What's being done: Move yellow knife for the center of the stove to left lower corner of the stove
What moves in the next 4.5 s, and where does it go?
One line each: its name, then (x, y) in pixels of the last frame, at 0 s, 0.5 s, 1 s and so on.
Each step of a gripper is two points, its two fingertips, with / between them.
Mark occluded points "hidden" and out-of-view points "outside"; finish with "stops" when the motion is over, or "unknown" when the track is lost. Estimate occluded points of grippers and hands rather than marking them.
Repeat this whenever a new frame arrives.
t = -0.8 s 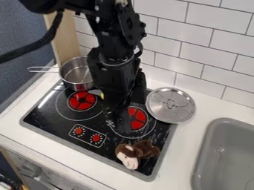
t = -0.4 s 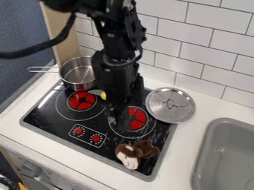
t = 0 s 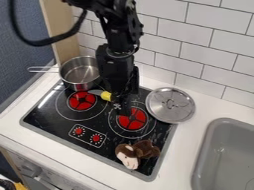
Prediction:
yellow-handled toy knife: (108, 96) (108, 96) (108, 96) (107, 96) (98, 90) (86, 82) (51, 96) (34, 111) (38, 116) (44, 116)
black robot gripper: (124, 116)/(133, 93) (124, 109)/(129, 89) (115, 108)/(120, 90) (112, 107)/(115, 94) (100, 100)/(104, 89) (85, 92)/(90, 81) (51, 105)/(57, 94) (34, 120)/(41, 109) (37, 127)/(44, 113) (36, 126)/(51, 107)

